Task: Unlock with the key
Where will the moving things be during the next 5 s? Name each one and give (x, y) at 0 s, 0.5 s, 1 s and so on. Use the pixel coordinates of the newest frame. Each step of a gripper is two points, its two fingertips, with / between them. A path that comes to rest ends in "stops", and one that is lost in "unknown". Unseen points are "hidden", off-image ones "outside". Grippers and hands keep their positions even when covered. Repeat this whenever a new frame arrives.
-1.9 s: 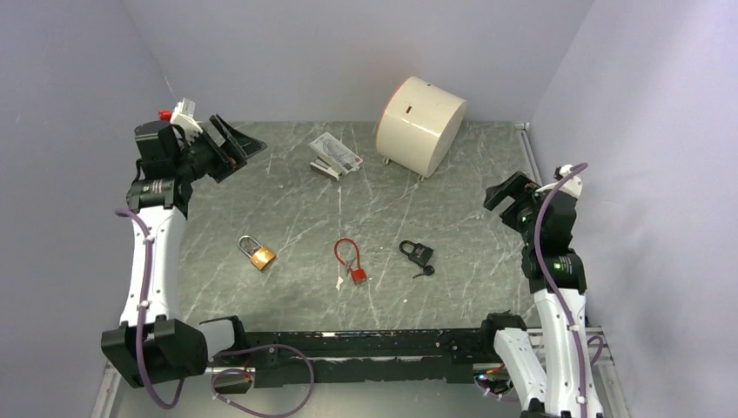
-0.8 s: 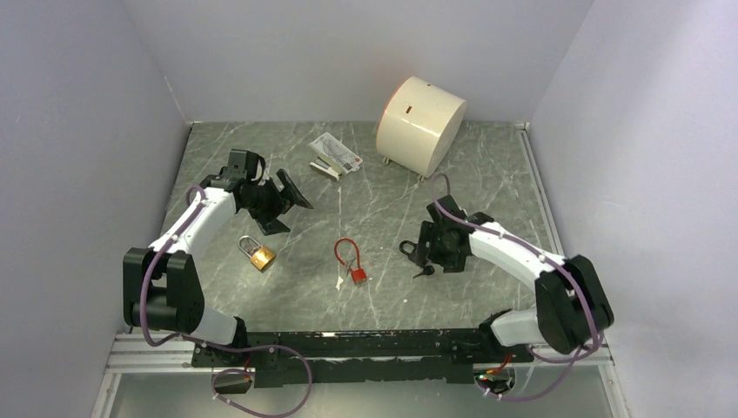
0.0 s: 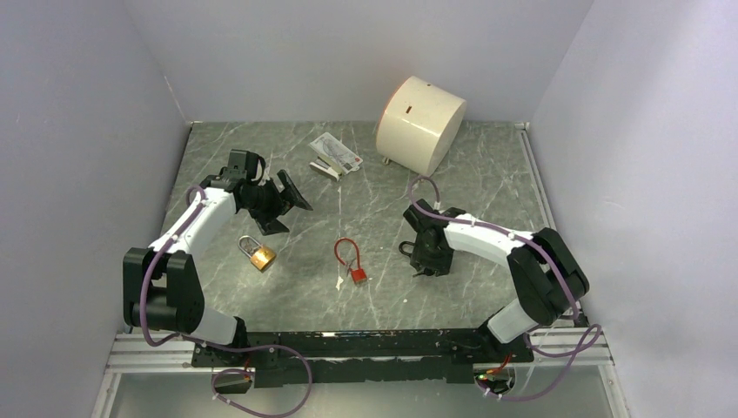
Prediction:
black-headed key: (424, 271) (421, 271) (408, 271) (397, 266) (389, 257) (382, 249) (384, 242) (382, 243) (382, 243) hidden hidden
robot's left gripper: (288, 229)/(311, 209) (288, 231)/(311, 211) (318, 242)/(338, 226) (361, 255)/(374, 250) (375, 254)/(376, 253) (379, 251)/(379, 251) (383, 234)/(383, 234) (377, 242)/(377, 242) (376, 244)/(376, 244) (368, 233)/(387, 232) (407, 247)/(426, 243)
robot's right gripper: (420, 268)/(437, 273) (422, 268)/(433, 271) (412, 269)/(421, 272) (382, 252)/(390, 256) (378, 249)/(386, 254) (382, 222)/(400, 234) (393, 224)/(400, 220) (381, 239)/(382, 238) (381, 246)/(381, 245) (429, 231)/(429, 231) (466, 255)/(466, 256)

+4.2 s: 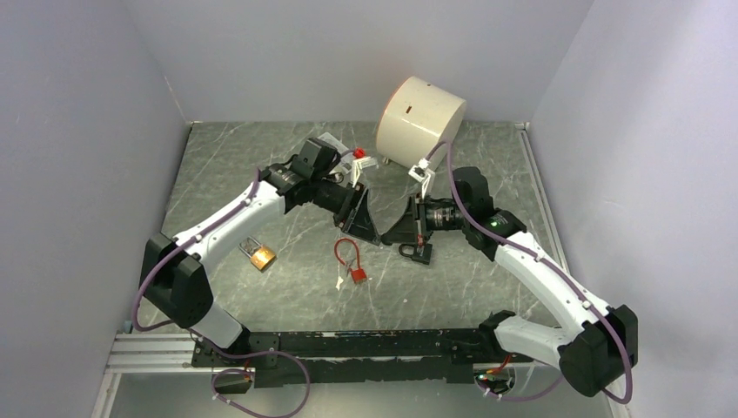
black padlock: (416, 252) (414, 250) (411, 248) (404, 242) (392, 240) (385, 240) stops
black-headed key: (383, 241) hidden hidden (453, 267) (448, 267) (445, 268) (445, 270) (446, 272) (444, 271) (441, 270) (440, 267)
robot's left gripper: (374, 235)/(380, 242) (386, 239)/(405, 236) (406, 252)/(425, 248) (397, 233)/(419, 230) (382, 238)/(410, 233) (370, 244)/(399, 236) (371, 240)/(398, 234) (378, 229)/(406, 224) (372, 227)/(402, 219) (370, 244)/(396, 234) (371, 245)/(394, 236)
robot's right gripper: (384, 237)/(384, 237) (454, 240)/(455, 241) (465, 260)/(465, 260) (457, 265)/(457, 265) (448, 264)/(449, 264) (446, 267)/(447, 267) (448, 268)/(449, 268) (449, 269)/(449, 269) (446, 272)/(446, 273) stops

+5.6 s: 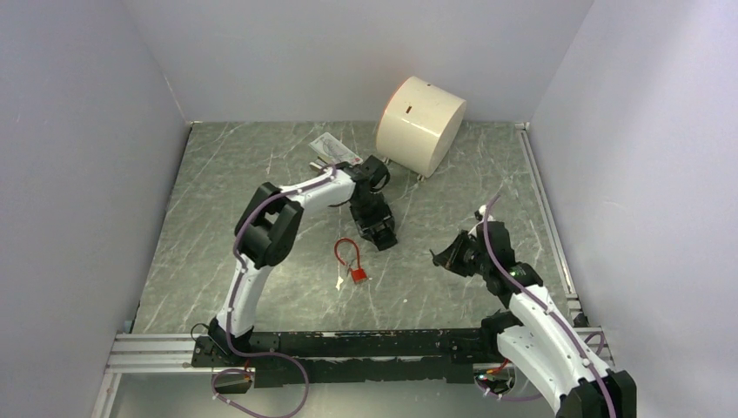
black padlock: (383, 234) (391, 192) (392, 201) (391, 204) (393, 205) (395, 203) (395, 205) (393, 208) (392, 210) (389, 211) (387, 215)
black-headed key: (435, 257) (431, 229) (421, 232) (415, 229) (414, 226) (414, 223) (415, 221) (413, 221) (411, 224) stops
robot's left gripper: (378, 242)/(393, 234) (395, 199)/(404, 183) (396, 211)/(405, 193) (395, 215)/(404, 197) (398, 215)/(407, 198) (398, 214)/(407, 196) (399, 216)/(408, 199) (397, 218)/(405, 200) (396, 221)/(405, 204) (393, 223)/(400, 205) (392, 226)/(399, 209)
robot's right gripper: (437, 259)/(437, 259) (434, 231)/(434, 231) (425, 234)/(425, 234) (419, 231)/(420, 231) (417, 227)/(418, 227) (417, 225)/(417, 225) (417, 222)/(417, 222) (416, 222)/(416, 222) (415, 224)/(415, 224) (409, 224)/(409, 224) (408, 227)/(408, 227)

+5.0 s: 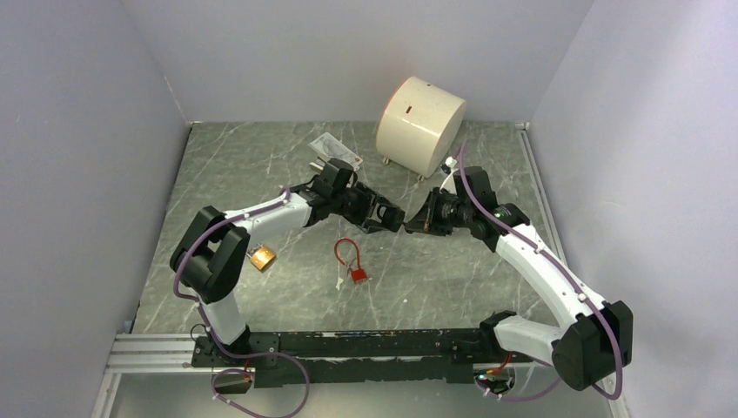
black padlock: (387, 215) (385, 213) (386, 208) (386, 211) (387, 212) (389, 212) (391, 213) (389, 209) (386, 206) (391, 181) (385, 180)
black-headed key: (406, 226) (404, 225) (406, 220) (406, 223) (406, 225) (407, 225) (408, 226) (405, 221) (400, 215) (402, 192) (391, 205)
robot's left gripper: (392, 226)/(399, 209) (390, 225)/(397, 208) (393, 218)/(397, 200) (393, 223)/(399, 205) (391, 224)/(400, 208) (396, 221)/(404, 205) (394, 223)/(404, 207) (394, 221)/(403, 204) (393, 218)/(401, 201) (395, 185)/(403, 170) (385, 185)/(397, 179)
robot's right gripper: (408, 227)/(408, 227) (405, 226)/(405, 226) (406, 220)/(407, 220) (407, 223)/(407, 223) (406, 226)/(406, 227) (410, 224)/(410, 224) (410, 226)/(410, 226) (406, 222)/(406, 222) (400, 216)/(401, 216) (402, 191)/(402, 191) (416, 189)/(427, 196)

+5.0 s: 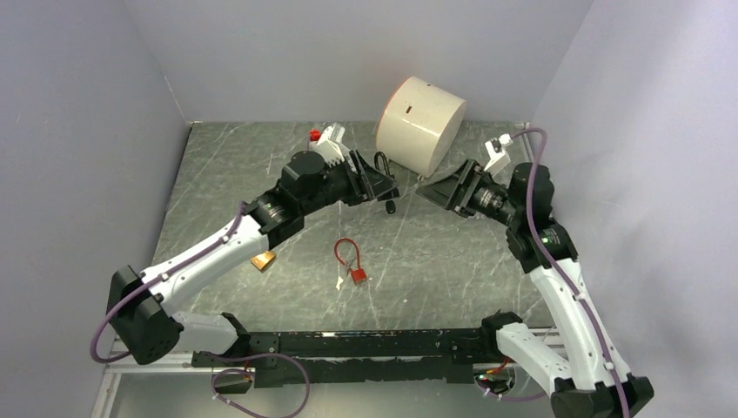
black padlock: (385, 180) (390, 195) (394, 207) (395, 217) (395, 211) (377, 194) (337, 192) (305, 205) stops
black-headed key: (391, 206) (381, 223) (383, 232) (384, 240) (386, 231) (365, 214) (328, 213) (304, 222) stops
robot's left gripper: (384, 185)/(397, 182) (388, 192)/(394, 209) (397, 205)/(397, 224) (405, 214)/(399, 232) (402, 203)/(402, 220) (379, 187)/(391, 200) (322, 193)/(339, 197) (294, 219)/(310, 216) (284, 210)/(310, 203) (261, 198)/(288, 185) (265, 247)/(289, 230)
robot's right gripper: (418, 189)/(430, 194) (413, 178)/(418, 167) (408, 188)/(409, 174) (405, 213)/(399, 189) (401, 194)/(403, 183) (396, 178)/(405, 178) (404, 180)/(423, 185) (404, 200)/(424, 205) (401, 214)/(422, 218) (361, 252)/(375, 250) (339, 262)/(350, 259)

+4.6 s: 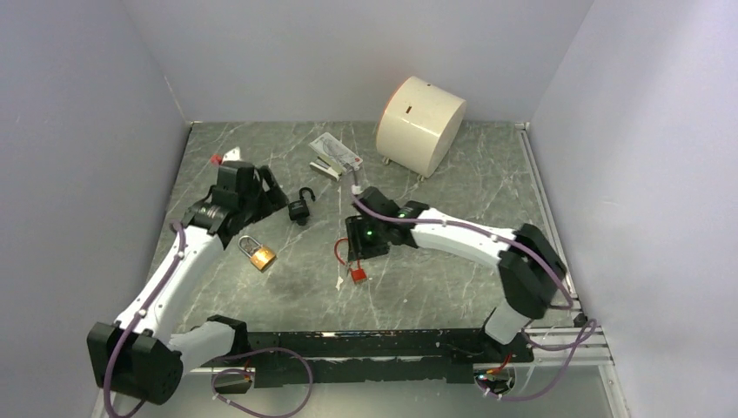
small silver key: (348, 267) (348, 267) (348, 267) (346, 261) (344, 227) (344, 205) (347, 204) (349, 205) (352, 205) hidden hidden
robot's left gripper: (260, 211)/(286, 198) (266, 249)/(290, 232) (271, 253)/(293, 237) (277, 257)/(298, 238) (308, 238)/(319, 221) (338, 215)/(339, 210) (348, 213)/(348, 210) (353, 210)/(353, 207) (354, 206)/(354, 206) (351, 199)/(351, 199) (346, 219)/(346, 219)
robot's right gripper: (351, 258)/(363, 256) (340, 265)/(352, 262) (343, 266)/(349, 264) (344, 261)/(344, 261) (347, 218)/(347, 218) (349, 196)/(349, 196) (352, 195)/(352, 195) (355, 200)/(355, 200) (356, 202)/(356, 202) (362, 197)/(369, 203) (361, 195)/(368, 195)

